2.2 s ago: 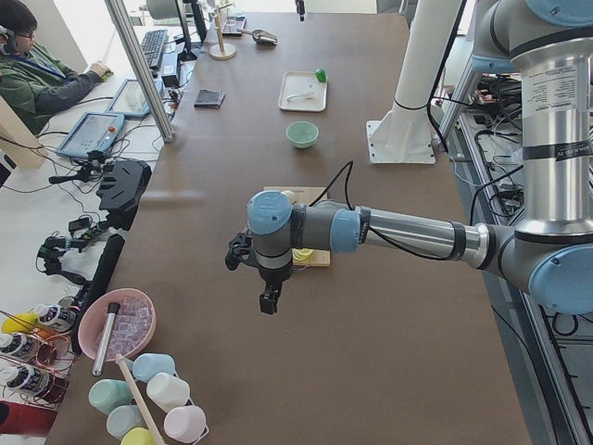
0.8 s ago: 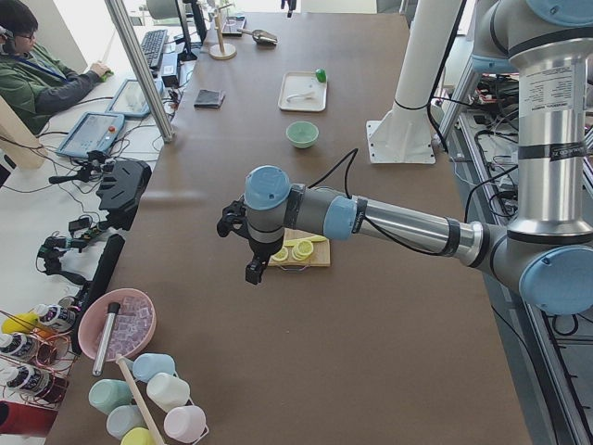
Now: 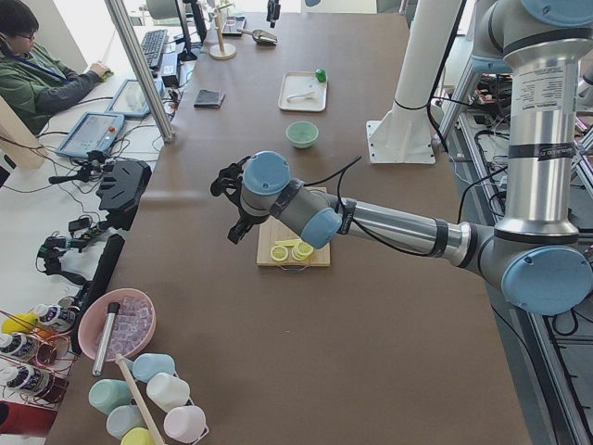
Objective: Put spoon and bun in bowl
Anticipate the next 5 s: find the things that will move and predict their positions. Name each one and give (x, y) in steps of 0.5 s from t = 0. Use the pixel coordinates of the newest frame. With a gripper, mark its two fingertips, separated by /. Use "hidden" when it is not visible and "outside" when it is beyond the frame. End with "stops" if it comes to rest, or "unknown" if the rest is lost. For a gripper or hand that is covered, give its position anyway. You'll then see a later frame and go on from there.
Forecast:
white spoon: (301, 95) (301, 95) (301, 95) (301, 95) (302, 95) (303, 95) (301, 103) (299, 114) (298, 123) (296, 129) (296, 132)
robot's left gripper: (240, 236)/(261, 212) (248, 223)/(264, 200) (250, 225)/(265, 202) (250, 225)/(266, 202) (250, 226)/(266, 203) (250, 226)/(266, 203) (252, 226)/(267, 203) (253, 226)/(269, 204) (253, 227)/(268, 205) (253, 227)/(269, 205) (251, 220)/(266, 198)
robot's right gripper: (270, 29)/(267, 22) (278, 56)/(276, 48) (292, 84)/(289, 75) (297, 96)/(294, 88) (297, 101)/(295, 94) (294, 101)/(294, 98) (291, 104)/(291, 103) (290, 117)/(291, 115) (290, 123)/(292, 122) (292, 125)/(295, 123) (289, 118)/(297, 110)

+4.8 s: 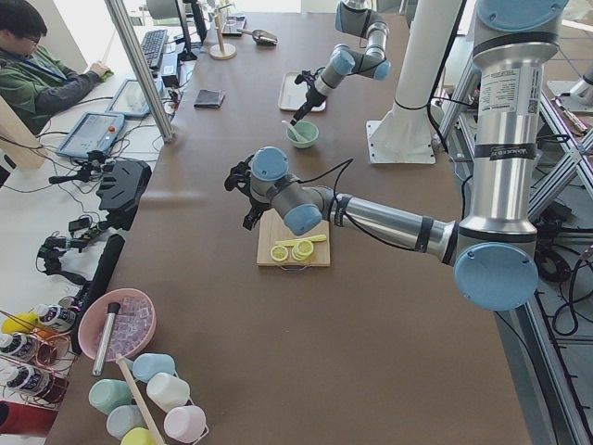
white bun: hidden hidden (287, 197) (287, 197) (288, 194) (290, 177) (292, 159) (297, 142) (303, 132) (303, 137) (303, 139)
robot's left gripper: (252, 225)/(268, 203) (252, 210)/(265, 188) (266, 199)/(275, 180) (275, 202)/(284, 184) (282, 204)/(290, 189) (286, 195)/(288, 191) (287, 166)/(288, 164) (299, 143)/(299, 141) (303, 130)/(303, 129) (301, 132)/(304, 120) (300, 136)/(305, 118)
robot's right gripper: (291, 124)/(297, 119) (284, 103)/(290, 94) (271, 69)/(271, 59) (272, 55)/(269, 45) (273, 54)/(270, 44) (273, 53)/(270, 44) (273, 48)/(270, 38) (274, 36)/(269, 27) (278, 30)/(274, 22) (286, 29)/(282, 21) (288, 27)/(285, 19)

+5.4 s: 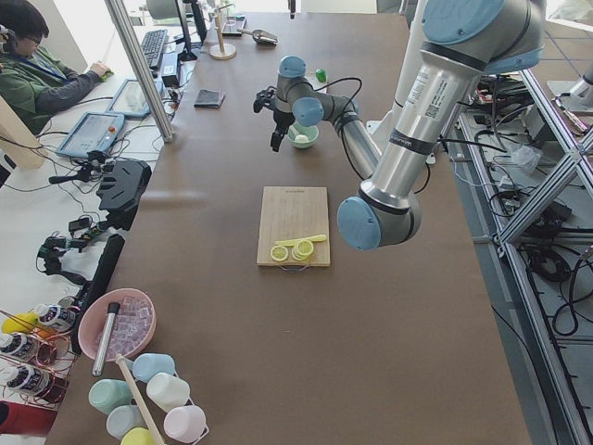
robot's left gripper: (276, 152)/(285, 136) (236, 201)/(254, 185) (240, 277)/(258, 253) (252, 317)/(265, 287) (268, 316)/(279, 286) (273, 303)/(285, 273) stops

